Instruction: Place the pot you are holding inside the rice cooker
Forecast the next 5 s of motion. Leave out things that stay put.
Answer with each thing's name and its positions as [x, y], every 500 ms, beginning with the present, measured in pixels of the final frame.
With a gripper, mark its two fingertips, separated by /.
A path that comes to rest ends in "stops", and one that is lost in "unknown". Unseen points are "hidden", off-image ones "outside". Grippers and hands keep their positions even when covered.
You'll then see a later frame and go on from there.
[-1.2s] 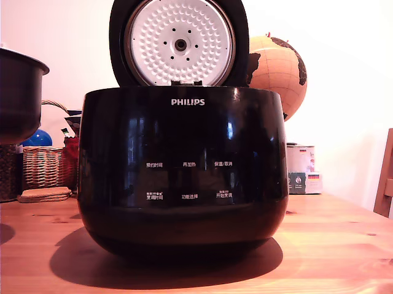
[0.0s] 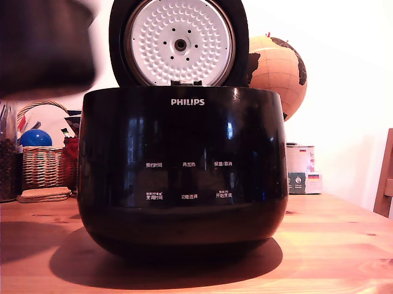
black inner pot: [34, 44] [93, 35] [148, 34] [174, 36] [174, 40] [168, 43] [168, 47] [171, 53] [171, 83] [173, 91] [175, 103]
black robot gripper: outside outside outside outside [163, 16]/[167, 12] [156, 21]/[161, 17] [156, 27]/[161, 23] [161, 37]/[166, 32] [158, 72]/[163, 66] [157, 80]/[162, 74] [161, 92]/[166, 86]

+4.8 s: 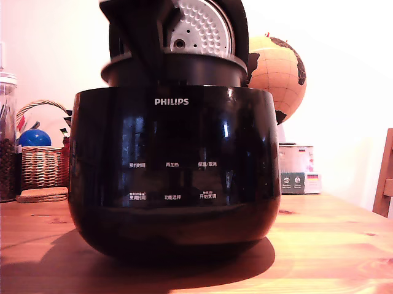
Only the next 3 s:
black inner pot: [174, 102] [176, 105] [178, 106] [179, 109] [178, 118] [177, 127] [177, 129]
black robot gripper: [158, 91]/[163, 85] [164, 92]/[169, 86] [167, 93]/[172, 87] [166, 89]/[171, 83] [154, 63]/[159, 58] [143, 38]/[148, 34] outside

